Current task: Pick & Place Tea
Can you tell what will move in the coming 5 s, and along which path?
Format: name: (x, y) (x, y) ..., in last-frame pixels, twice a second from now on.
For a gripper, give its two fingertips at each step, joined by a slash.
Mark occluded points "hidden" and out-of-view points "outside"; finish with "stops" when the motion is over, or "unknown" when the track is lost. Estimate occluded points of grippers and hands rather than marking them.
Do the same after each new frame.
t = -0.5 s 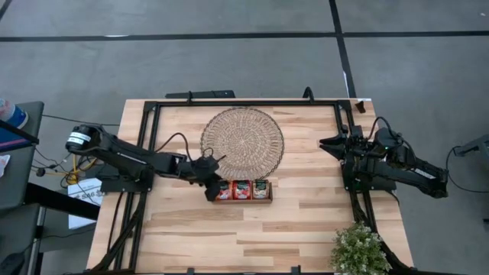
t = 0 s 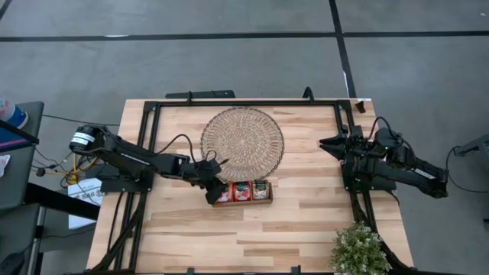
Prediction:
robot's left gripper: (224, 184)/(226, 189) (222, 183)/(225, 188) (226, 181)/(228, 186) (210, 161)/(213, 166) (189, 157)/(192, 162) (189, 165)/(191, 169) (190, 149)/(193, 154) (184, 144)/(186, 148) (187, 151)/(189, 156) (185, 145)/(187, 150) (190, 156)/(190, 162)
robot's right gripper: (319, 145)/(319, 141) (319, 145)/(319, 141) (319, 146)/(319, 142) (320, 146)/(319, 142) (322, 155)/(321, 151) (320, 153)/(319, 148) (316, 148)/(315, 145) (318, 156)/(316, 152) (310, 159)/(309, 154) (308, 147)/(309, 143) (309, 151)/(309, 146)

